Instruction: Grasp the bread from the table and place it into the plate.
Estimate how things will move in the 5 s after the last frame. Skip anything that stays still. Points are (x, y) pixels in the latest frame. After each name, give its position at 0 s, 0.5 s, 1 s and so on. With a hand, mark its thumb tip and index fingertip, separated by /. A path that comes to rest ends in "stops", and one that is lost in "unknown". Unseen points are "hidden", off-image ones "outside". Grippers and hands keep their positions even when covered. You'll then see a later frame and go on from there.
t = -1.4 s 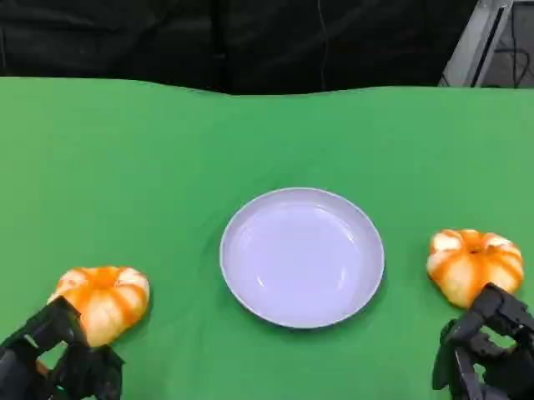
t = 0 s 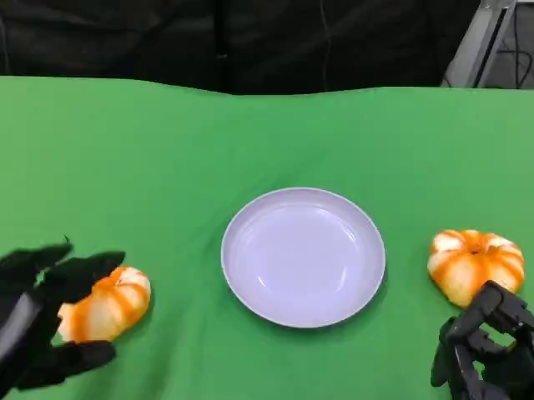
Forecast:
orange-striped round bread: (99, 306) (99, 306) (99, 306) (96, 307) (103, 286) (110, 265) (167, 242) (256, 218) (305, 213) (291, 236) (276, 259)
left robot hand: (111, 352)/(122, 258) (115, 352)/(124, 260) (124, 358)/(128, 277) (115, 343)/(121, 280) (122, 317)/(126, 266) (128, 291)/(131, 252) (183, 266)/(185, 238) (271, 243)/(272, 225) (318, 237)/(322, 213) (305, 257)/(314, 202) (292, 278)/(307, 191)

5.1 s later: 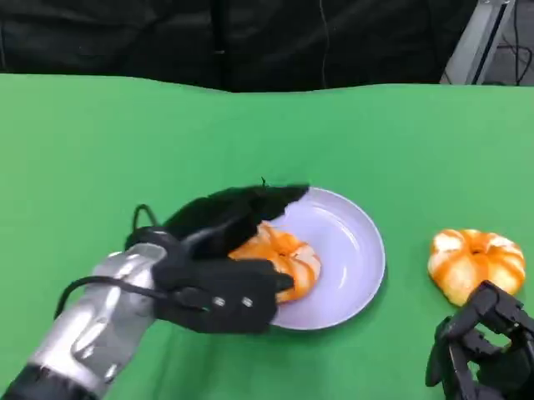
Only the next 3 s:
left robot hand: (290, 282)/(305, 189) (217, 259)/(251, 248) (92, 348)/(110, 346) (81, 362)/(99, 359) (81, 354)/(101, 351) (82, 348)/(102, 344) (85, 348)/(104, 345)

